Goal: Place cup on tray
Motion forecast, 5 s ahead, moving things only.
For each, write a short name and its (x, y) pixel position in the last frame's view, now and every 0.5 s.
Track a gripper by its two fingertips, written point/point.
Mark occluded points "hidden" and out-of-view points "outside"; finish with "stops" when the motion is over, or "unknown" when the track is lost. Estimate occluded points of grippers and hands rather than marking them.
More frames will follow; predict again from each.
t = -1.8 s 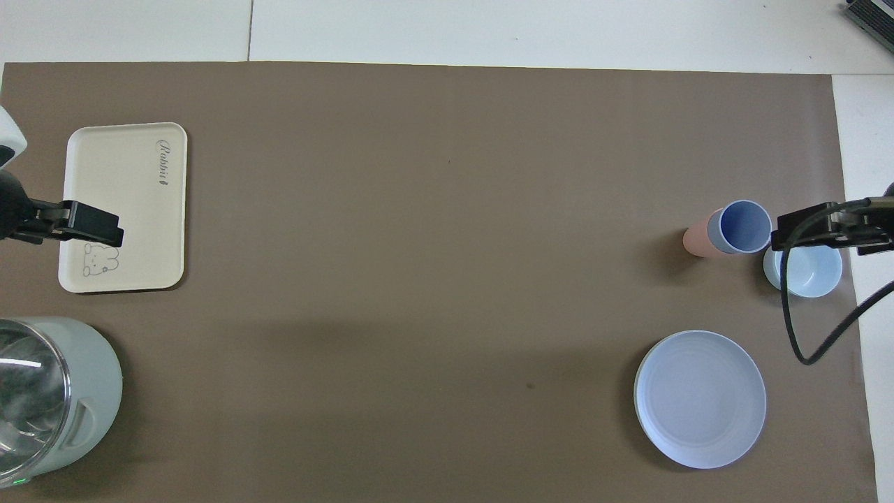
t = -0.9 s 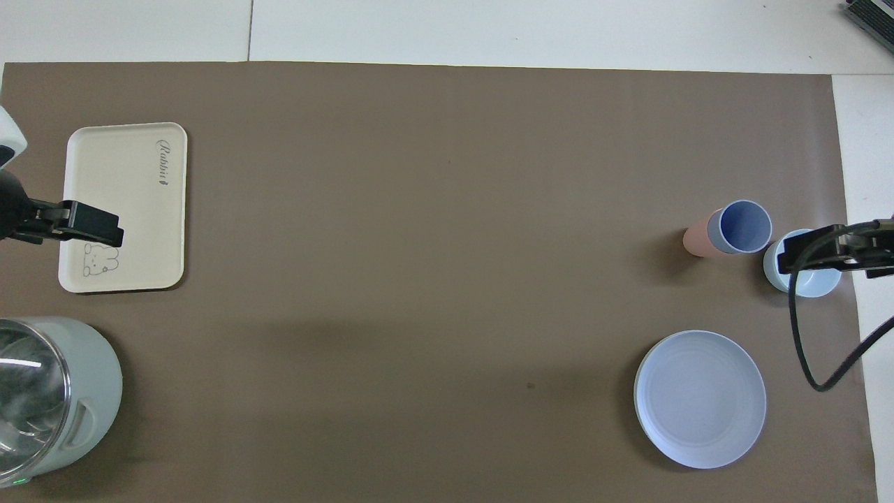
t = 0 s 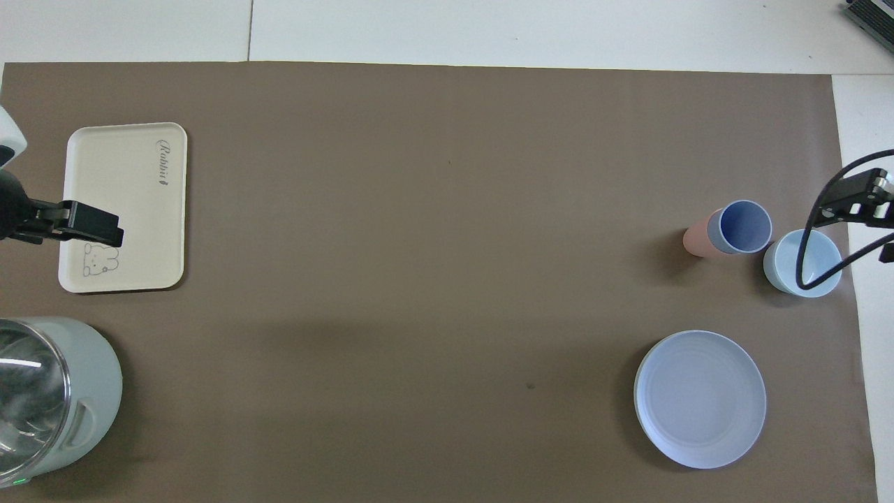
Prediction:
blue cup: (733, 229) (733, 229) (733, 229) (733, 229) (733, 229) (723, 235) (704, 251) (645, 238) (575, 233) (538, 216) (496, 204)
pink cup: (717, 233) (717, 233) (717, 233) (717, 233) (717, 233) (714, 236) (700, 249) (645, 238) (577, 233) (541, 218) (500, 208)
robot's left gripper: (114, 237)/(39, 235) (114, 237)/(39, 235) (114, 237)/(39, 235) (114, 237)/(39, 235) (114, 237)/(39, 235) (114, 237)/(39, 235) (114, 237)/(39, 235) (114, 237)/(39, 235) (114, 237)/(39, 235) (207, 221)/(134, 228) (394, 185)/(327, 221)
robot's right gripper: (887, 244)/(837, 201) (844, 246)/(821, 199) (790, 248)/(778, 199) (756, 258)/(742, 211) (736, 262)/(724, 214) (708, 265)/(697, 218) (689, 268)/(679, 230) (635, 256)/(623, 214) (558, 261)/(547, 215) (506, 244)/(503, 196) (461, 235)/(465, 187)

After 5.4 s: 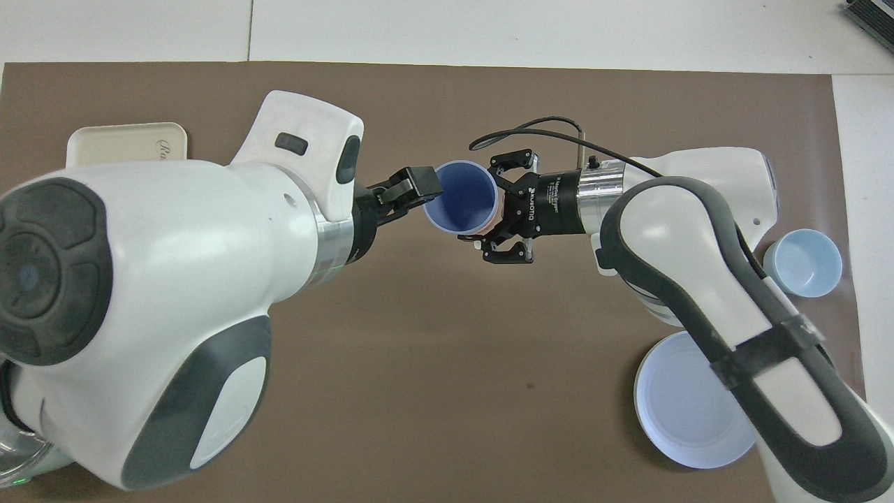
blue cup: (461, 197) (464, 191) (467, 185) (434, 167) (353, 147) (233, 172) (154, 194) (114, 207) stops
pink cup: (467, 201) (470, 196) (475, 193) (484, 183) (508, 167) (562, 159) (620, 175) (679, 222) (678, 231) (670, 249) (667, 254)
robot's left gripper: (423, 182)/(369, 212) (460, 178)/(411, 204) (443, 190)/(439, 192) (424, 186)/(420, 188) (319, 154)/(315, 157) (164, 185)/(160, 186) (83, 192)/(80, 193) (86, 206)/(83, 206) (100, 194)/(67, 197) (116, 220)/(55, 210) (189, 250)/(125, 241)
robot's right gripper: (462, 234)/(466, 186) (466, 228)/(473, 181) (468, 224)/(475, 177) (467, 224)/(475, 177) (498, 203)/(509, 158) (569, 198)/(578, 154) (633, 230)/(637, 186) (652, 245)/(656, 205) (652, 253)/(656, 214) (645, 268)/(649, 230) (641, 273)/(646, 236)

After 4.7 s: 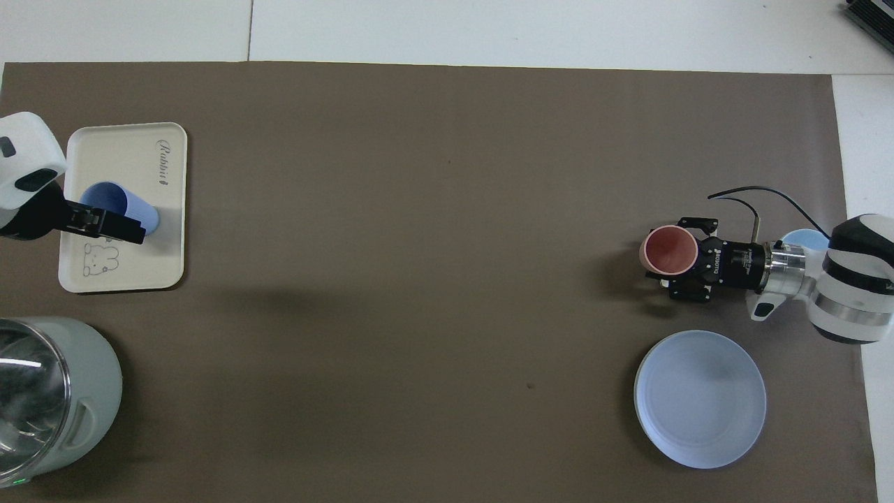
robot's left gripper: (139, 234)/(77, 223) (189, 252)/(124, 245) (117, 256)/(39, 250) (108, 243)/(29, 237) (114, 241)/(35, 235) (126, 240)/(49, 236) (128, 248)/(52, 245) (128, 248)/(52, 245) (130, 249)/(54, 245) stops
robot's right gripper: (643, 271)/(648, 233) (640, 275)/(645, 238) (640, 286)/(648, 239) (648, 283)/(657, 236) (668, 276)/(678, 228) (696, 280)/(702, 229) (739, 298)/(728, 247) (731, 295)/(682, 273) (721, 250)/(656, 244) (827, 214)/(744, 206) (842, 244)/(757, 235)

